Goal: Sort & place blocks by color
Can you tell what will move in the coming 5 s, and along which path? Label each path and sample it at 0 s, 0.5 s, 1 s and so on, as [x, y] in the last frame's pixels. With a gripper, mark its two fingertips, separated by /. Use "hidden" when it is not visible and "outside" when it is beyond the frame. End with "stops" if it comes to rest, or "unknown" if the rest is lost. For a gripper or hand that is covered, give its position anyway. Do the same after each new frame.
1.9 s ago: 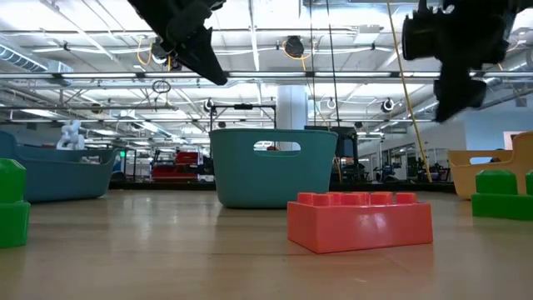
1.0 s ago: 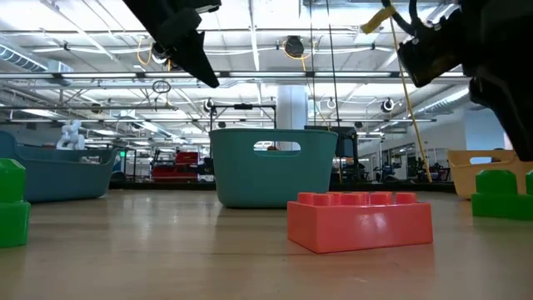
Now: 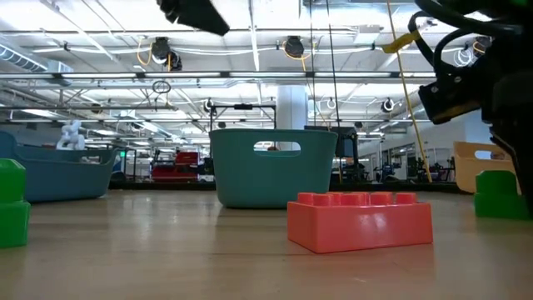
green toy block: [518, 196] [403, 112] [283, 97] hidden hidden hidden hidden hidden hidden hidden hidden
green toy block: [5, 203] [5, 203] [5, 203] [5, 203] [5, 203] [5, 203] [5, 203] [18, 195] [81, 155] [144, 115] hidden
robot's left gripper: [225, 35]/[228, 33] [230, 27]/[233, 25] [214, 46]/[216, 43] [200, 55]/[201, 50] [142, 48]/[136, 27] [58, 49]/[44, 26] [48, 85]/[21, 51] [21, 145]/[1, 112] outside [88, 174]/[79, 177] [249, 89]/[256, 85]
robot's right gripper: outside [417, 129]/[413, 131] [287, 106]/[290, 110] [273, 116]/[282, 122] [272, 125]/[286, 124] [270, 123]/[285, 120] [291, 68]/[304, 71] [317, 40]/[332, 47] [320, 32]/[335, 42] stops

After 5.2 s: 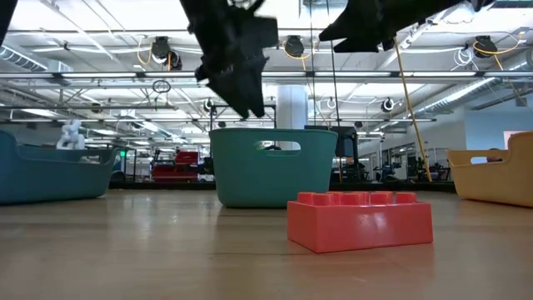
red-orange toy block: [360, 222] [360, 222] [360, 222] [360, 222] [360, 222] [361, 220] [345, 189] [302, 115] [258, 55] [217, 51] hidden
robot's left gripper: [248, 115]/[260, 114] [265, 89]/[283, 73] [307, 68]/[329, 28] [321, 147]/[347, 111] [317, 177]/[341, 152] [310, 203]/[333, 194] [295, 220]/[317, 231] [316, 131]/[325, 127] [241, 54]/[246, 56] [182, 51]/[188, 53] [72, 93]/[81, 96]
robot's right gripper: [323, 38]/[336, 49] [328, 46]/[341, 55] [335, 30]/[348, 41] [335, 30]/[348, 39] [335, 33]/[349, 42] [335, 34]/[349, 44] [336, 35]/[349, 44] [336, 35]/[349, 44] [337, 38]/[350, 46] [343, 38]/[356, 46] [343, 38]/[357, 47]

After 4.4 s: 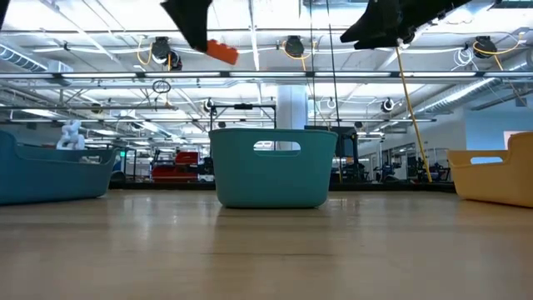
robot's left gripper: [198, 49]/[203, 50] [87, 87]/[94, 90] [45, 111]/[53, 118] [48, 122]/[63, 136] [153, 135]/[171, 126] [109, 179]/[125, 183] [115, 176]/[130, 181] [194, 145]/[208, 142] [190, 147]/[202, 149] [198, 175]/[212, 178] [211, 171]/[225, 171]
robot's right gripper: [343, 39]/[356, 46] [343, 38]/[357, 47] [343, 38]/[357, 47] [343, 37]/[357, 47] [343, 37]/[357, 48] [343, 37]/[356, 48] [343, 37]/[356, 49] [355, 70]/[369, 73] [335, 128]/[349, 124] [324, 145]/[335, 140] [328, 164]/[333, 161]

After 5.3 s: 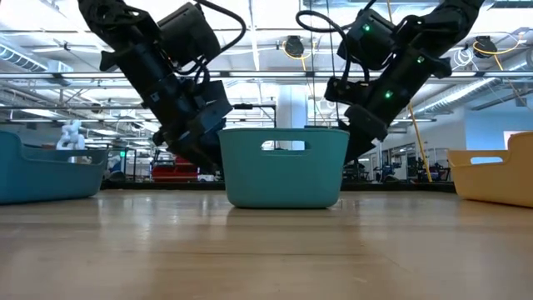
robot's left gripper: [212, 170]/[228, 169] [211, 171]/[226, 170] [195, 177]/[208, 181] [199, 175]/[212, 178] [196, 177]/[208, 180] [198, 135]/[209, 133] [216, 82]/[220, 70] [183, 60]/[182, 50] [151, 58]/[151, 58] [128, 63]/[127, 62] [113, 50]/[112, 49]
robot's right gripper: [329, 167]/[334, 163] [332, 167]/[335, 165] [389, 179]/[385, 175] [500, 170]/[470, 163] [519, 170]/[476, 161] [498, 159]/[458, 150] [394, 119]/[378, 116] [399, 88]/[394, 94] [423, 94]/[423, 95] [427, 99]/[427, 99] [431, 81]/[431, 81]

